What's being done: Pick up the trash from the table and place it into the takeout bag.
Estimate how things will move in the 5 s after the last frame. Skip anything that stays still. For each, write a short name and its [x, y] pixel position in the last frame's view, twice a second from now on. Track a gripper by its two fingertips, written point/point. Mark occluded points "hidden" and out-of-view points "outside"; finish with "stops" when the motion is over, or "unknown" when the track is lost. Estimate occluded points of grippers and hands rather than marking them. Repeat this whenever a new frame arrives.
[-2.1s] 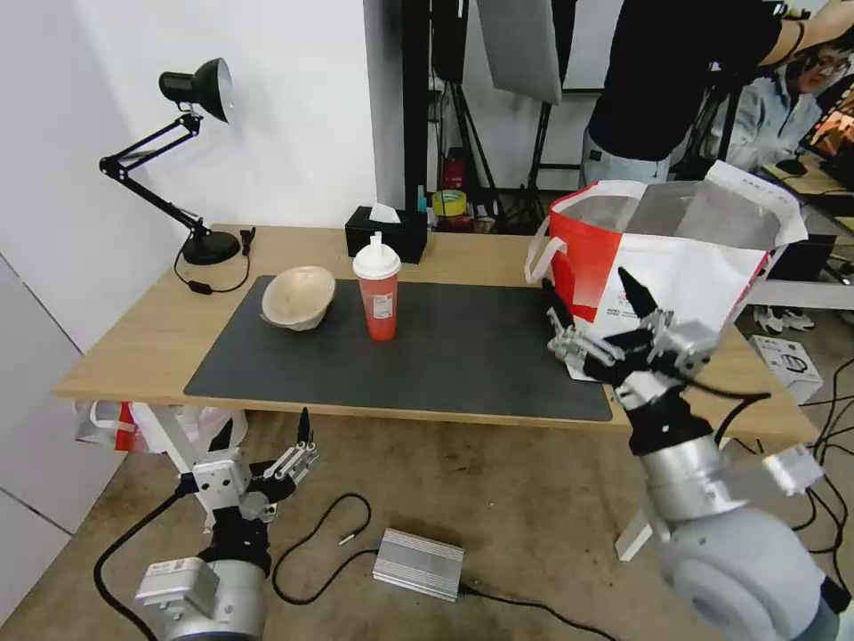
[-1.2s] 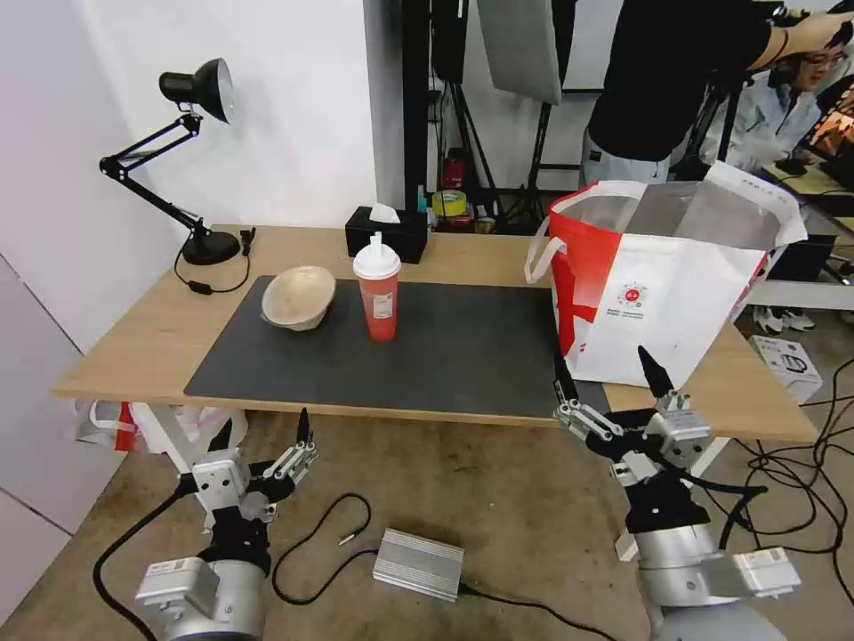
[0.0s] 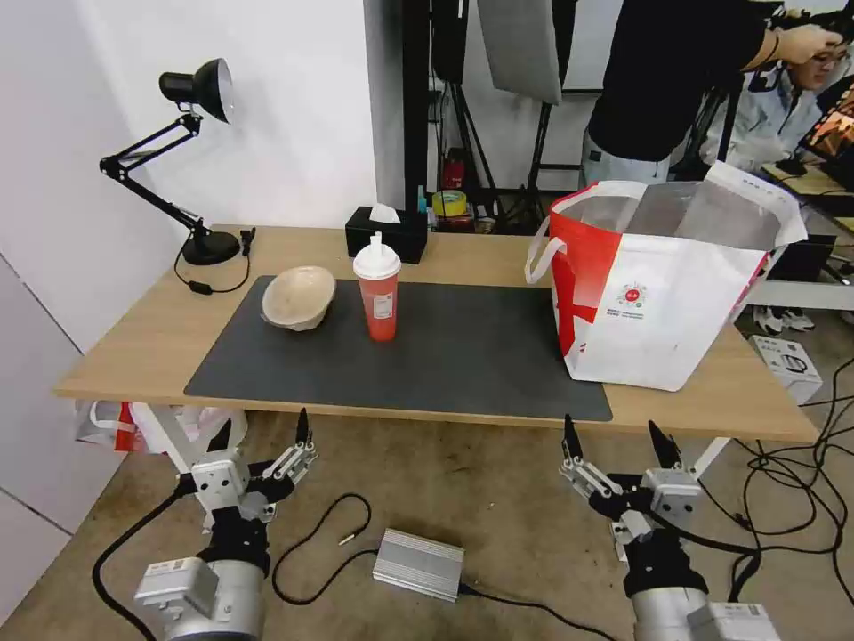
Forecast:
robot's right gripper: [651, 425]/[570, 420] [658, 436]/[577, 427] [658, 436]/[578, 427] [635, 404]/[556, 404] [574, 366]/[501, 389] [544, 326]/[480, 351] [516, 305]/[461, 329] [487, 310]/[436, 339] [457, 308]/[407, 336] [434, 311]/[385, 336] [429, 291]/[379, 311]

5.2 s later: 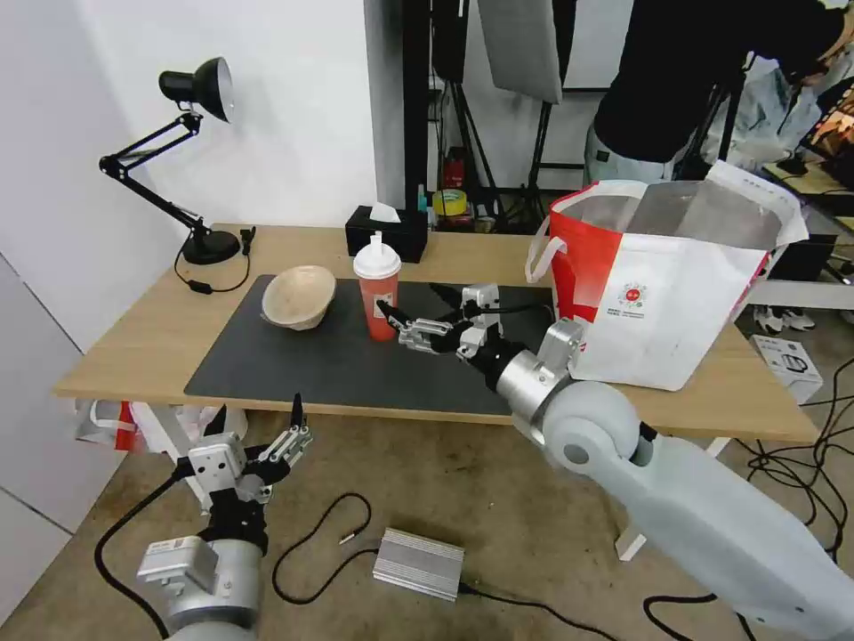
robot's right gripper: [431, 285]/[381, 303] [430, 271]/[380, 286] [434, 266]/[384, 277] [434, 270]/[385, 282] [430, 274]/[382, 287] [429, 277]/[382, 293] [426, 273]/[379, 289] [420, 277]/[374, 294] stops

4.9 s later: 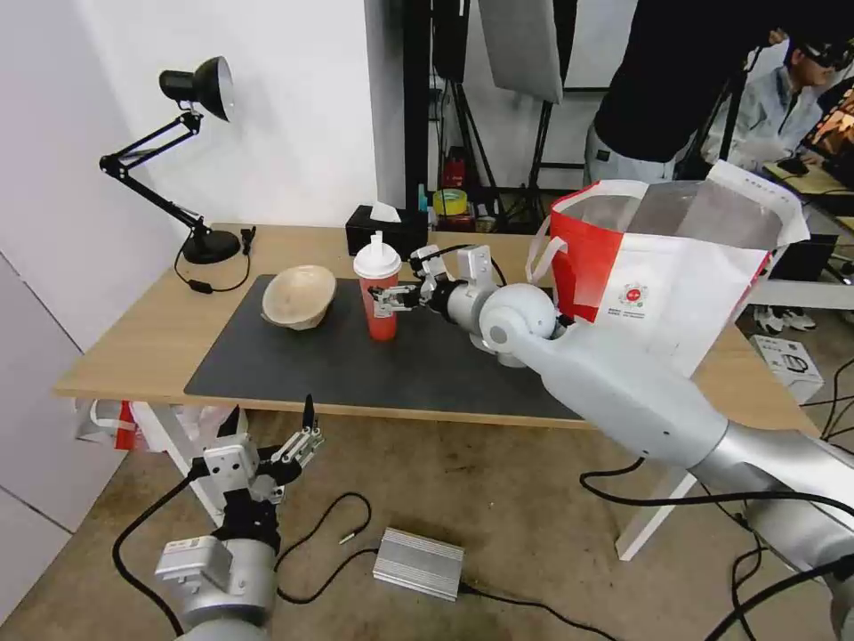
red drink cup with white lid: [378, 288] [378, 288] [378, 288] [378, 288] [378, 288] [378, 288] [378, 288] [378, 288] [379, 288] [382, 280] [384, 250]
robot's right gripper: [414, 275]/[370, 290] [413, 276]/[370, 292] [409, 277]/[366, 292] [410, 277]/[367, 292] [410, 277]/[368, 292] [409, 280]/[367, 296] [405, 278]/[364, 293] [400, 275]/[359, 290] [384, 279]/[363, 287] [378, 282]/[373, 284] [377, 245]/[375, 246]

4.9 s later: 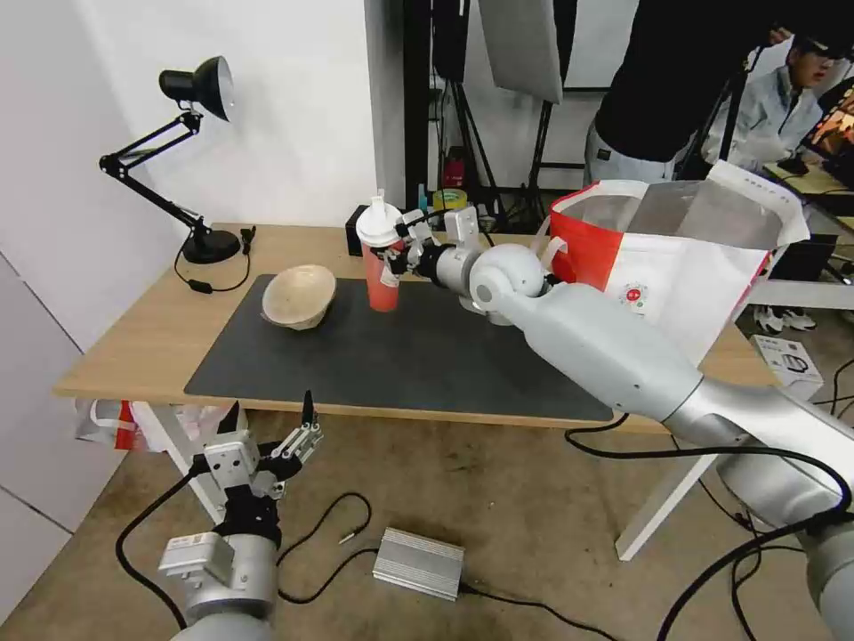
red drink cup with white lid: [382, 254] [394, 236] [436, 218] [478, 200] [515, 185] [549, 172] [583, 159] [631, 138] [653, 130] [658, 120] [661, 150]
robot's right gripper: [376, 249]/[374, 249] [388, 233]/[386, 233] [416, 211]/[415, 212] [469, 198]/[467, 198] [508, 176]/[505, 177] [539, 165]/[537, 165] [574, 155]/[571, 156] [617, 135]/[614, 136] [638, 125]/[636, 125] [643, 118]/[640, 119] [647, 145]/[645, 145]

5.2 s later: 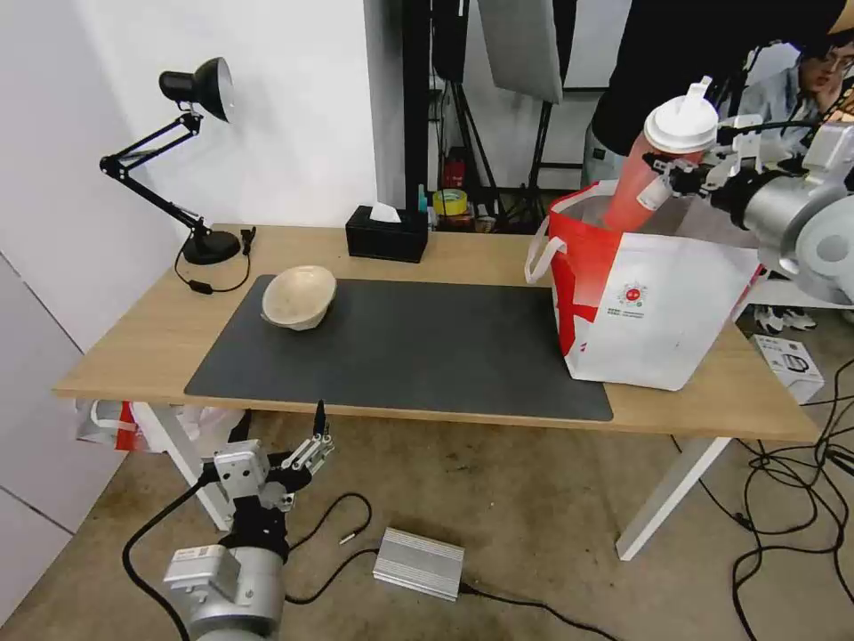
red drink cup with white lid: [662, 162] [663, 186] [657, 204] hidden hidden hidden hidden hidden hidden hidden hidden
robot's right gripper: [649, 155]/[647, 155] [650, 178]/[648, 178] [654, 190]/[637, 189] [675, 180]/[627, 180] [689, 177]/[633, 179] [693, 174]/[636, 177] [689, 174]/[630, 181] [685, 159]/[621, 161] [696, 164]/[625, 162] [686, 186]/[613, 185] [672, 207]/[595, 208]

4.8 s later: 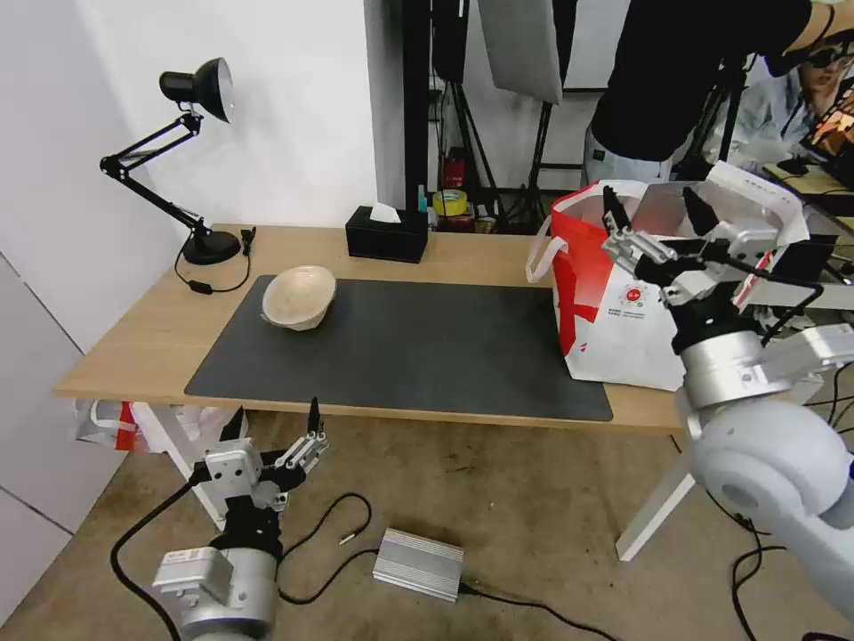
robot's left gripper: [239, 414]/[316, 402] [233, 417]/[310, 403] [228, 418]/[307, 404] [227, 420]/[305, 405] [226, 422]/[305, 407] [226, 423]/[305, 408] [225, 424]/[304, 408] [224, 423]/[303, 408] stops
robot's right gripper: [685, 192]/[607, 192] [658, 237]/[582, 239] [645, 287]/[567, 292] [645, 321]/[569, 323] [646, 368]/[571, 365] [646, 395]/[569, 392] [647, 408]/[569, 404] [652, 427]/[574, 420] [656, 436]/[577, 428] stops

